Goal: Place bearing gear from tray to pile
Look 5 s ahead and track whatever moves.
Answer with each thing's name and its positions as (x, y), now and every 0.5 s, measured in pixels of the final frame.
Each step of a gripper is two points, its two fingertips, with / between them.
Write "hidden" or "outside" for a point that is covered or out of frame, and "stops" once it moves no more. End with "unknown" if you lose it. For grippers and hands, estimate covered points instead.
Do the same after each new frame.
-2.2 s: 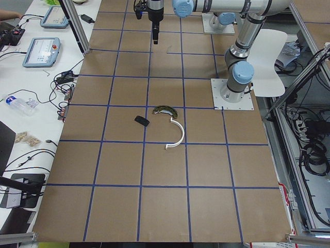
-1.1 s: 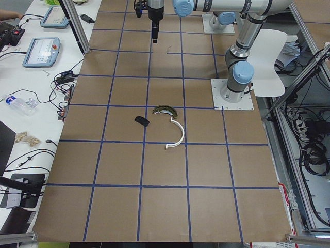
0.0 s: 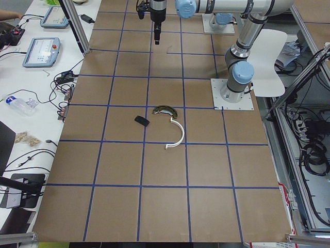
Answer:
robot's right gripper: outside outside outside outside outside outside outside outside outside (158, 2)/(157, 1) (155, 28)/(156, 26)

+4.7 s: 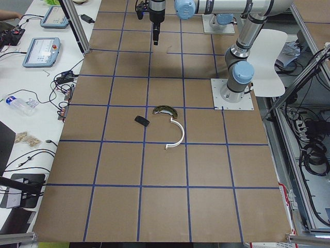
robot's left gripper: (156, 45)/(157, 35) (156, 45)/(157, 35) (156, 45)/(157, 35) (156, 45)/(157, 35) (153, 41)/(154, 31) (151, 41)/(153, 32) (150, 48)/(152, 40) (154, 53)/(156, 45) (155, 55)/(157, 48) (155, 55)/(156, 49) (155, 54)/(155, 52)
robot's right gripper: (157, 12)/(157, 10) (155, 37)/(156, 35) (156, 52)/(157, 50) (151, 45)/(152, 39) (150, 19)/(150, 12) outside outside outside outside outside outside

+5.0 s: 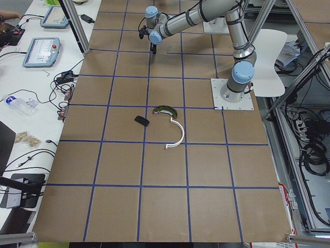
small black bearing gear: (154, 52) (150, 52) (146, 72) (144, 93) (146, 109) (148, 125) (149, 133) stops
small black bearing gear: hidden hidden hidden hidden hidden hidden (159, 21) (158, 36) (157, 50) (156, 54) (156, 54)
robot's left gripper: (155, 54)/(155, 52) (150, 53)/(151, 51) (146, 67)/(147, 65) (145, 101)/(146, 98) (148, 128)/(150, 125) (147, 138)/(151, 129) (143, 131)/(149, 119) (144, 107)/(149, 95) (147, 83)/(150, 72) (151, 64)/(152, 54) (153, 53)/(153, 44)
robot's right gripper: outside outside outside outside outside (160, 8)/(160, 7) (161, 28)/(161, 26) (158, 46)/(159, 44) (156, 50)/(158, 47) (145, 36)/(150, 31) (144, 5)/outside

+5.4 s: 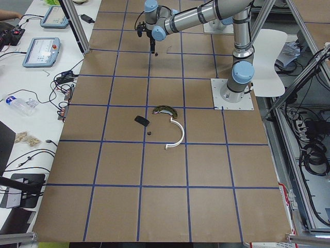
small black bearing gear: (156, 54) hidden hidden hidden (151, 64) (152, 91) (154, 122) (156, 126) (158, 129) (160, 131) (160, 132)
robot's left gripper: (154, 54)/(154, 46) (156, 58)/(156, 50) (157, 59)/(157, 52) (156, 57)/(156, 54) (152, 64)/(152, 61) (147, 90)/(148, 87) (154, 122)/(155, 119) (157, 132)/(158, 129) (158, 134)/(159, 131) (159, 133)/(160, 130) (155, 135)/(159, 122)

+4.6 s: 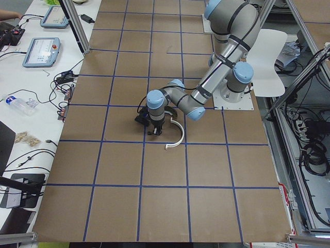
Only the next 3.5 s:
robot's left gripper: (159, 133)/(160, 130) (154, 134)/(158, 121) (144, 101)/(150, 89) (144, 60)/(149, 50) (151, 42)/(155, 33) (153, 40)/(157, 30) (155, 40)/(157, 30) (156, 41)/(158, 30)

